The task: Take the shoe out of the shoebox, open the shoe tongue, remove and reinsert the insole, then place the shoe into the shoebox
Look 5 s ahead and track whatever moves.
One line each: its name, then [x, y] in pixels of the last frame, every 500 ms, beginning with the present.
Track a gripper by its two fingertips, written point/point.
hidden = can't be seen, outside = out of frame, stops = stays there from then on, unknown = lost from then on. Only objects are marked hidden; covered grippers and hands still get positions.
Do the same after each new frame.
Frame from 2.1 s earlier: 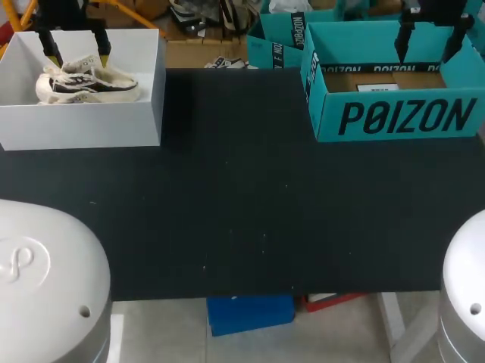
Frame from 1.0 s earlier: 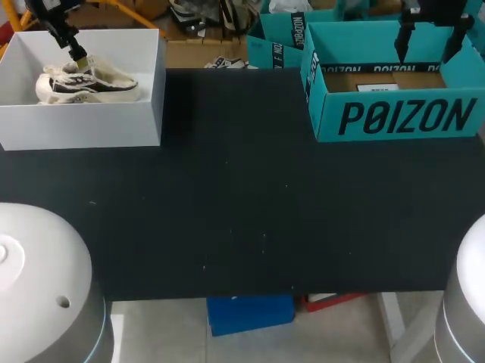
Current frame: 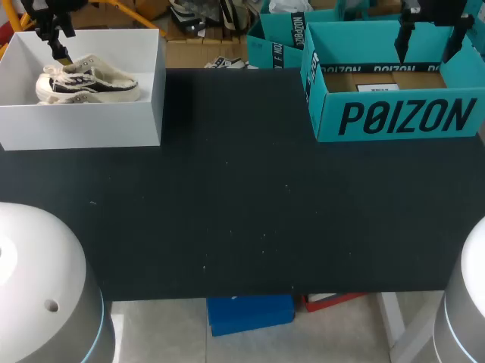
robot's left gripper: [72, 36]/[70, 62] [72, 49]/[69, 73] [73, 68]/[71, 87] [75, 81]/[74, 90] [80, 92]/[79, 100] [83, 102]/[83, 102] [82, 96]/[82, 96] [74, 69]/[74, 69] [65, 38]/[65, 38] [59, 31]/[59, 31] [58, 46]/[57, 57]

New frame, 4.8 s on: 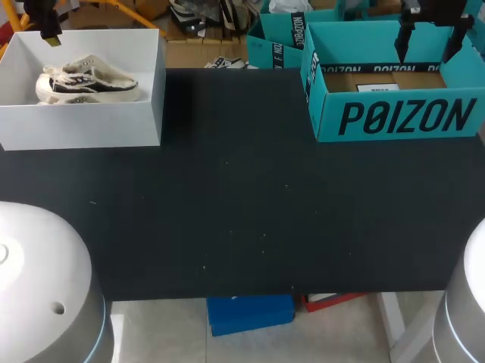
black and white canvas shoe: [82, 117] [82, 117] [82, 117] [82, 117] [82, 117] [82, 117] [82, 116] [80, 109] [78, 82] [76, 50] [116, 68]
robot's left gripper: [58, 36]/[57, 45] [62, 57]/[60, 71] [70, 74]/[68, 87] [76, 82]/[75, 94] [81, 89]/[80, 103] [84, 100]/[83, 112] [87, 107]/[86, 110] [85, 104]/[85, 104] [80, 75]/[80, 76] [79, 35]/[79, 36] [110, 36]/[110, 37]

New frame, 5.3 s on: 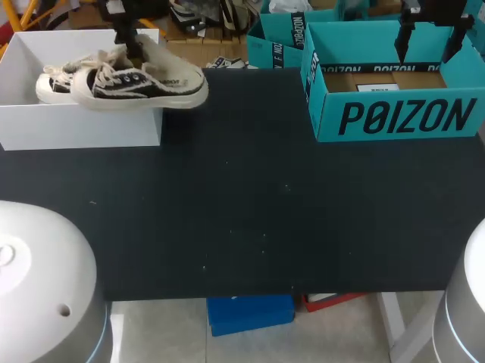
black and white canvas shoe: [139, 79] [174, 118] [208, 157] [221, 179] [221, 183] stops
robot's left gripper: [146, 71]/[146, 71] [199, 119]/[199, 120] [228, 152]/[228, 153] [225, 170]/[225, 171] [227, 166]/[226, 174] [227, 129]/[223, 151] [188, 105]/[180, 131] [149, 108]/[139, 136] [148, 110]/[139, 138] [145, 115]/[134, 145] [134, 135]/[125, 167]

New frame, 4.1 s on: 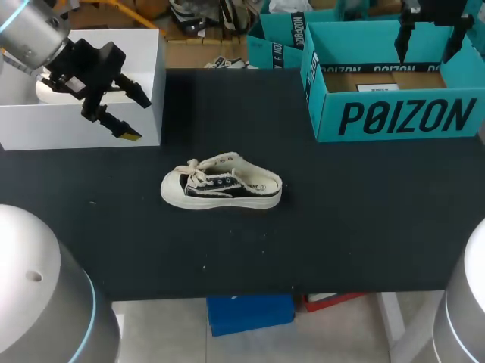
robot's left gripper: [148, 110]/[139, 138] [141, 121]/[130, 151] [134, 136]/[125, 168] stops
robot's right gripper: [402, 62]/[441, 61] [402, 62]/[441, 61] [394, 61]/[431, 58] [360, 114]/[390, 96] [369, 128]/[383, 99] [356, 141]/[360, 109] [322, 161]/[325, 126] [303, 171]/[306, 136] [299, 168]/[304, 134] [286, 183]/[291, 149] [276, 188]/[280, 155]

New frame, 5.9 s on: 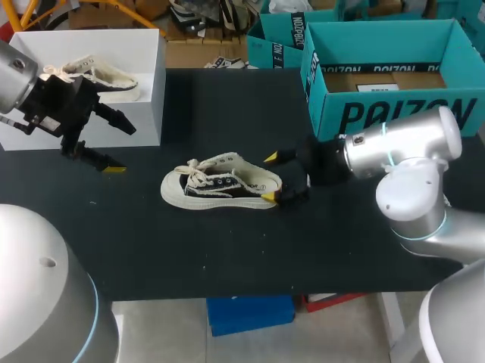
robot's left gripper: [133, 136]/[124, 169] [133, 136]/[124, 169] [133, 136]/[124, 169] [133, 136]/[124, 169] [151, 147]/[149, 176] [166, 147]/[179, 171] [170, 149]/[183, 173] [169, 141]/[189, 158] [174, 148]/[206, 152] [188, 151]/[225, 150] [206, 157]/[245, 162]
robot's right gripper: [261, 197]/[263, 168] [257, 203]/[259, 174] [253, 205]/[254, 177] stops

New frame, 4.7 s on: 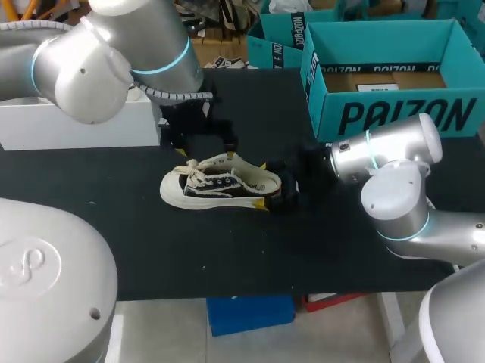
robot's left gripper: [194, 153]/[232, 155] [213, 162]/[251, 168] [217, 166]/[253, 178] [212, 165]/[246, 182] [217, 173]/[227, 178] [220, 167]/[221, 168] [213, 157]/[214, 158] [202, 154]/[203, 154] [188, 158]/[189, 158] [180, 162]/[181, 162] [170, 167]/[188, 164]

